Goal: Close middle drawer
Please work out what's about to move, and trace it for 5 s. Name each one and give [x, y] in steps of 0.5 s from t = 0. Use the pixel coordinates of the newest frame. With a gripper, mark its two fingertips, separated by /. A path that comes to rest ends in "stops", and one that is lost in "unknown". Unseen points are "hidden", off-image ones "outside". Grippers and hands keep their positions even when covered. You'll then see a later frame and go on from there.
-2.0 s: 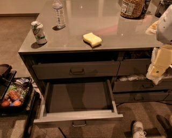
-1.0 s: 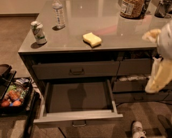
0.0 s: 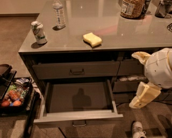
robot gripper: [132, 55]/[131, 106] [129, 59]/[130, 109] [127, 72]/[130, 117] [125, 85]/[126, 126] [123, 89]/[124, 128] [120, 93]/[122, 130] [116, 103]/[118, 137] [116, 104]/[117, 137] [115, 108]/[116, 137] [114, 114]/[115, 136] [113, 119]/[113, 135]

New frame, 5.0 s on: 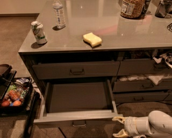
grey drawer with metal handle: [78, 103] [78, 103] [78, 103] [78, 103] [78, 103] [78, 102] [78, 98] [78, 96] [78, 94] [78, 93] [78, 91]
robot gripper: [113, 119]/[113, 135] [112, 122]/[112, 131] [112, 125]/[112, 127] [110, 124]/[110, 126] [108, 123]/[108, 125] [105, 120]/[105, 121] [102, 115]/[102, 116] [100, 110]/[100, 112] [99, 108]/[99, 110] [99, 108]/[99, 109] [99, 105]/[99, 107]

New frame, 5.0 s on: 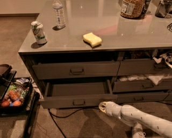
grey drawer with metal handle: [78, 91] [78, 89] [78, 87] [78, 85] stops
robot gripper: [99, 105]/[99, 107] [103, 98]/[103, 100] [106, 93]/[105, 95] [106, 91]/[106, 93] [104, 91]/[104, 93] [103, 92]/[102, 94] [104, 97]/[103, 99] [107, 104]/[107, 106] [112, 111]/[111, 113] stops

